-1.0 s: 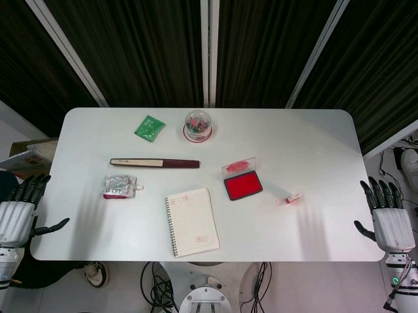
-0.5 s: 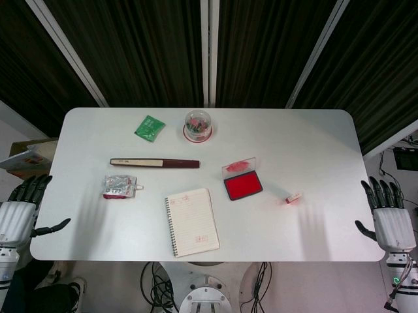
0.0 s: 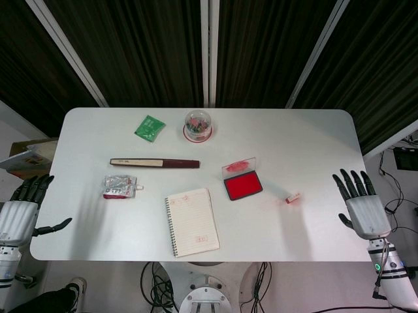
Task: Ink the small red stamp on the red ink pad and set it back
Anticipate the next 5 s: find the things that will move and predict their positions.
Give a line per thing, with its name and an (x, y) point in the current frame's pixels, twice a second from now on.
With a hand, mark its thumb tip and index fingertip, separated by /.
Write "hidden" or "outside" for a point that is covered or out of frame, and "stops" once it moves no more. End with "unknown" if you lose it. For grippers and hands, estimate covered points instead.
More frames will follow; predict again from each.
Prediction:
small red and white stamp: (293, 198) (293, 198) (293, 198) (293, 198) (293, 198) (293, 197) (293, 196) (288, 194) (272, 189) (258, 185) (255, 184)
left robot hand: (71, 219)/(53, 176) (71, 220)/(54, 177) (72, 218)/(55, 177) (71, 218)/(53, 177) (71, 219)/(53, 177) (71, 218)/(54, 177) (71, 218)/(54, 177) (70, 218)/(53, 177) (68, 219)/(50, 177) (65, 219)/(46, 178) (63, 218)/(44, 177)
right robot hand: (340, 215)/(334, 175) (319, 208)/(304, 171) (310, 205)/(297, 180) (299, 203)/(289, 183) (294, 202)/(286, 186) (293, 200)/(287, 187) (293, 199)/(287, 188) (288, 197)/(283, 187) (272, 193)/(268, 182) (257, 190)/(253, 179) (253, 188)/(249, 177)

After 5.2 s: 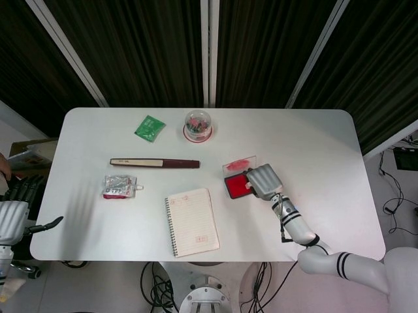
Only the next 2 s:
small red and white stamp: (254, 183) (276, 191) (286, 198) stops
right robot hand: (252, 188)/(248, 177) (275, 195)/(270, 185) (286, 201)/(280, 191) (285, 202)/(277, 189) (291, 205)/(277, 180)

